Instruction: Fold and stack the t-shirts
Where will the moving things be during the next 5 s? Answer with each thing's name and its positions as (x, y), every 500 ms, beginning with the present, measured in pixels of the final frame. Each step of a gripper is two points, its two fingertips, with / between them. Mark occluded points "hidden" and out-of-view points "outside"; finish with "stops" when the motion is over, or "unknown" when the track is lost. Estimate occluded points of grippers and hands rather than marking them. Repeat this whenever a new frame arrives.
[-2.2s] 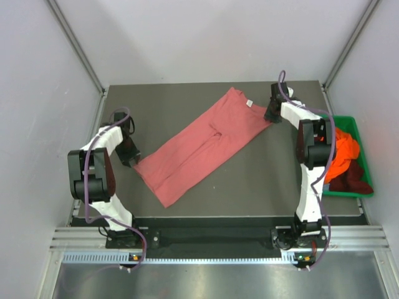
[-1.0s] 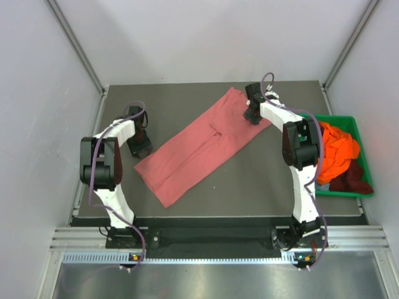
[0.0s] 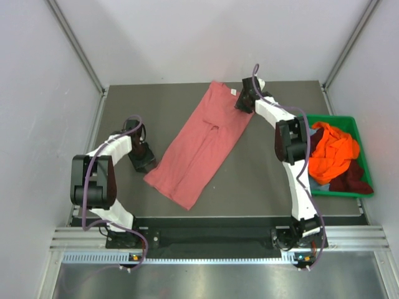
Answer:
salmon pink t-shirt: (199, 146) (199, 146) (200, 146) (200, 149) (200, 154) (202, 152) stops
robot's left gripper: (147, 172)/(155, 167) (158, 157)/(167, 154) (161, 161)/(164, 161) (161, 170)/(163, 169) (167, 180)/(169, 179) (169, 183)/(173, 178) (164, 170)/(170, 164) (161, 188)/(169, 182) (163, 196)/(171, 190) (165, 197)/(169, 194) (163, 200)/(171, 194)
robot's right gripper: (236, 108)/(241, 110) (237, 100)/(245, 104) (243, 113)/(250, 118) (247, 116)/(254, 121) (239, 108)/(245, 112) (230, 98)/(233, 100) (231, 96)/(236, 100) (239, 137)/(247, 141) (227, 184)/(238, 187) (216, 204)/(226, 207) (225, 203)/(225, 203)

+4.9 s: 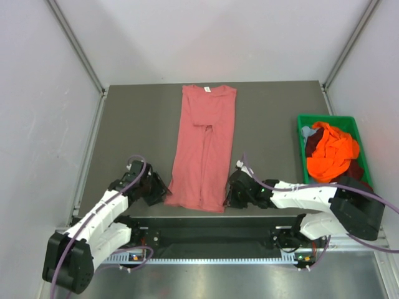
salmon pink t-shirt: (203, 150) (205, 151) (207, 151) (209, 151) (209, 151) (209, 151) (209, 151) (209, 151) (209, 151) (209, 148) (208, 141)
robot's left gripper: (163, 200)/(171, 194) (165, 206)/(174, 200) (168, 208)/(179, 204) (169, 206)/(181, 202) (176, 207)/(179, 206) (178, 209)/(179, 209) (175, 212)/(182, 208) (181, 211)/(181, 211) (181, 208)/(181, 208) (186, 199)/(186, 199) (182, 180)/(182, 180)
robot's right gripper: (224, 203)/(224, 203) (233, 204)/(233, 204) (239, 206)/(239, 206) (239, 207)/(246, 208) (235, 207)/(242, 209) (237, 209)/(237, 209) (236, 210)/(240, 211) (237, 212)/(237, 212) (239, 210)/(239, 210) (237, 200)/(237, 200) (238, 180)/(238, 180)

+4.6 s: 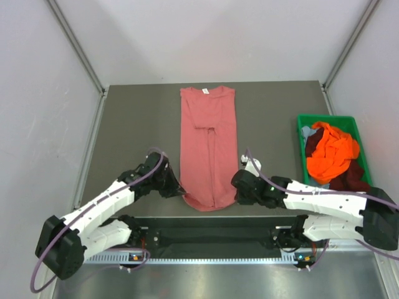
salmon pink t-shirt: (209, 148) (208, 138) (208, 130) (209, 127) (209, 124) stops
robot's left gripper: (185, 192)/(185, 192) (184, 171)/(184, 171) (186, 142)/(186, 142) (186, 128)/(186, 128) (186, 121)/(186, 121) (187, 114)/(187, 114) (177, 114)/(181, 111) (175, 144)/(180, 140) (178, 152)/(183, 148) (180, 154)/(185, 151) (181, 156)/(181, 156)
robot's right gripper: (237, 197)/(237, 197) (238, 172)/(238, 172) (232, 144)/(232, 144) (234, 129)/(234, 129) (233, 124)/(233, 124) (235, 118)/(235, 119) (233, 120)/(237, 121) (236, 149)/(243, 150) (235, 154)/(241, 155) (234, 154)/(238, 154) (237, 155)/(237, 155)

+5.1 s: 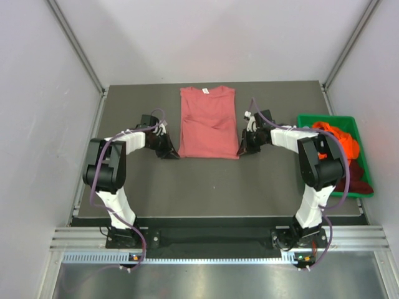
robot's left gripper: (179, 157)/(179, 157) (178, 160)/(178, 160) (177, 141)/(182, 138) (183, 127)/(189, 125) (181, 122)/(188, 120) (181, 123)/(188, 122) (183, 123)/(190, 122) (187, 124)/(187, 124) (182, 120)/(183, 120) (171, 123)/(177, 121) (175, 146)/(181, 142)
robot's right gripper: (238, 154)/(238, 154) (242, 157)/(242, 157) (238, 149)/(244, 149) (231, 123)/(236, 123) (229, 124)/(234, 123) (229, 121)/(234, 120) (231, 121)/(232, 121) stops

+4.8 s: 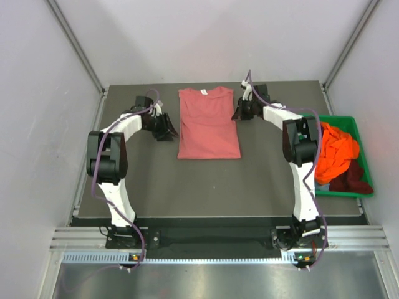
robot's left gripper: (174, 139)/(179, 136) (178, 144)/(182, 142) (180, 150)/(183, 148) (180, 153)/(180, 153) (176, 143)/(181, 139) (177, 128)/(181, 126) (179, 125)/(184, 123) (181, 125)/(181, 125) (177, 123)/(177, 123) (173, 123)/(177, 120) (170, 144)/(176, 141)
robot's right gripper: (233, 119)/(233, 119) (232, 119)/(232, 119) (232, 119)/(232, 119) (232, 119)/(232, 119) (231, 119)/(231, 119) (230, 119)/(230, 119) (229, 119)/(229, 119) (230, 118)/(230, 118) (230, 117)/(230, 117) (228, 114)/(232, 115) (236, 128)/(245, 129)

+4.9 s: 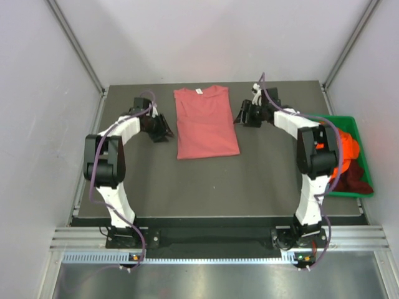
salmon pink t-shirt: (205, 123) (205, 123) (205, 123) (205, 123) (210, 132) (216, 140) (218, 143) stops
robot's left gripper: (169, 140)/(175, 137) (176, 157)/(181, 152) (176, 156)/(181, 152) (178, 157)/(178, 157) (180, 164)/(180, 164) (180, 185)/(183, 184) (184, 183)/(191, 178) (186, 183)/(193, 178) (191, 181)/(191, 181) (188, 183)/(188, 183) (187, 174)/(187, 174)
robot's right gripper: (235, 124)/(243, 125) (236, 145)/(244, 148) (235, 147)/(242, 150) (234, 149)/(241, 152) (242, 162)/(242, 162) (252, 176)/(252, 176) (252, 179)/(252, 179) (252, 179)/(252, 179) (252, 179)/(252, 179) (254, 179)/(254, 179) (256, 174)/(256, 174)

